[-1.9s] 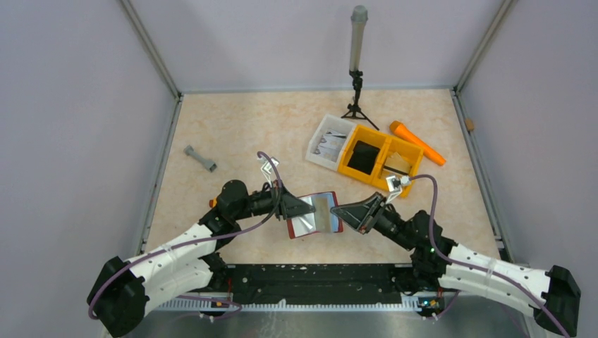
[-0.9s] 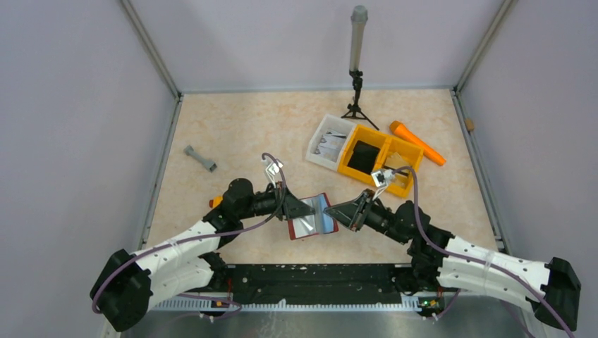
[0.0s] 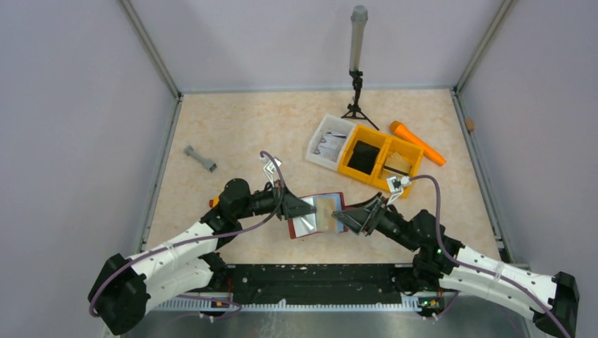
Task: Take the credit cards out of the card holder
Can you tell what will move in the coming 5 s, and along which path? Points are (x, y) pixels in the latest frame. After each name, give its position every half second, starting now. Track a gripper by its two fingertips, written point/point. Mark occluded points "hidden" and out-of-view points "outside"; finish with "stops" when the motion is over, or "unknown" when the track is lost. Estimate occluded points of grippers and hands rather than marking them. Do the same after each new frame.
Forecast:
robot's right gripper: (334, 212)/(336, 209) (333, 212)/(335, 209) (334, 211)/(336, 210) (336, 210)/(337, 209) (335, 210)/(335, 209) (335, 211)/(336, 210) (335, 212)/(335, 210) (335, 211)/(335, 211) (333, 212)/(334, 211) (327, 217)/(330, 216) (319, 212)/(320, 212)

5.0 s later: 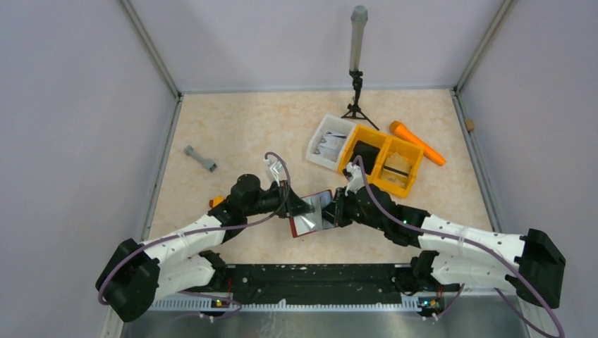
red card holder: (313, 213) (313, 214) (313, 216) (316, 217) (319, 219) (320, 231) (324, 231) stops
robot's left gripper: (314, 209)/(314, 209) (310, 207)/(319, 211) (309, 211)/(322, 213) (307, 212)/(321, 213) (309, 212)/(317, 213) (310, 212)/(316, 212) (307, 215)/(319, 216) (302, 215)/(320, 224) (306, 215)/(323, 225) (308, 217)/(322, 226) (310, 219)/(327, 231)
robot's right gripper: (319, 212)/(320, 212) (320, 212)/(320, 212) (319, 215)/(320, 215) (319, 216)/(320, 215) (317, 218)/(323, 216) (316, 217)/(323, 214) (313, 219)/(326, 214) (320, 221)/(333, 216) (334, 225)/(344, 219) (336, 228)/(344, 223) (329, 228)/(336, 224)

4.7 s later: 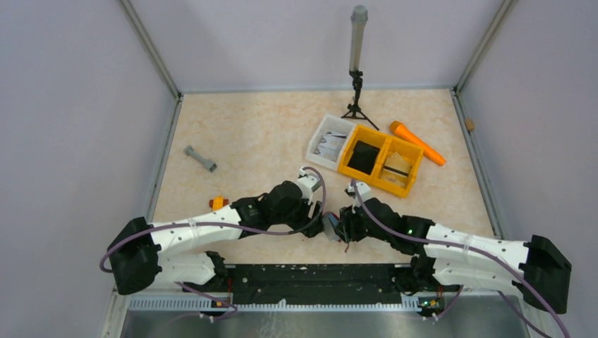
red card holder: (328, 228) (325, 229) (322, 230) (320, 230) (320, 231) (318, 232) (314, 233) (313, 232) (313, 226) (313, 222) (316, 221)
robot's left gripper: (308, 218)/(324, 229) (312, 221)/(328, 232) (311, 223)/(323, 231) (308, 225)/(314, 228) (306, 229)/(306, 229) (309, 231)/(320, 239) (303, 229)/(314, 236) (297, 225)/(300, 226) (297, 227)/(297, 227) (299, 226)/(299, 226) (306, 225)/(306, 225)
robot's right gripper: (335, 230)/(343, 225) (323, 227)/(330, 223) (325, 225)/(326, 224) (325, 225)/(326, 224) (325, 223)/(326, 222) (314, 223)/(315, 222) (313, 224)/(314, 224) (316, 226)/(317, 226) (318, 223)/(328, 219) (325, 216)/(337, 211) (316, 225)/(323, 222)

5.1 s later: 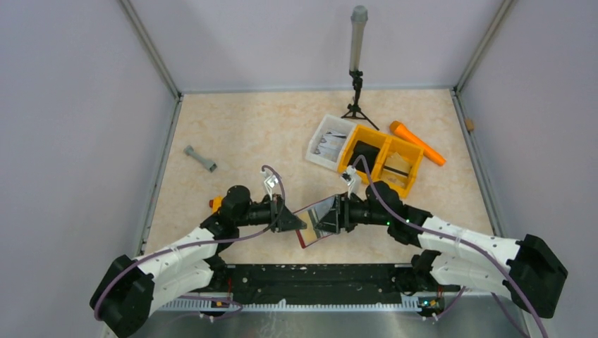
gold credit card with black stripe: (307, 226) (309, 227) (311, 227) (313, 226) (313, 226) (316, 225) (316, 225) (322, 217) (336, 197) hidden hidden
robot's right gripper: (315, 226)/(322, 223) (317, 228)/(319, 227) (320, 227)/(320, 226) (322, 225)/(322, 225) (323, 224)/(323, 224) (326, 222)/(326, 222) (324, 224)/(324, 224) (331, 216)/(331, 216) (354, 186)/(354, 186) (383, 165)/(383, 165) (397, 152)/(397, 152)

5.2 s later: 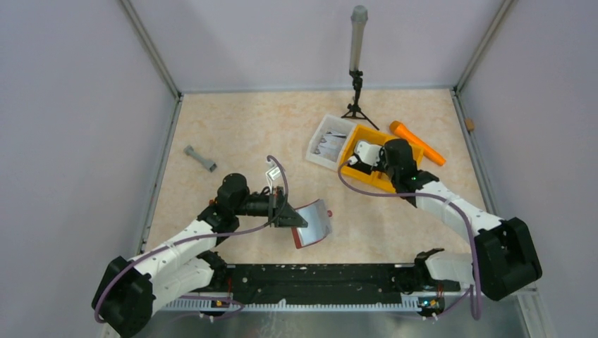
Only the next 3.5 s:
red card holder: (311, 223) (313, 226) (312, 227) (312, 227) (312, 226) (315, 212) (317, 187) (316, 176)
robot's left gripper: (307, 224)/(307, 224) (308, 226)/(308, 226) (308, 227)/(308, 227) (308, 227)/(308, 227) (308, 227)/(308, 227) (312, 212)/(312, 212) (312, 186)/(312, 186) (310, 175)/(310, 175)
robot's right gripper: (396, 153)/(396, 153) (397, 150)/(397, 150) (400, 156)/(400, 156) (394, 160)/(401, 146) (362, 151)/(383, 140) (342, 189)/(353, 190) (354, 184)/(353, 197) (334, 183)/(331, 199)

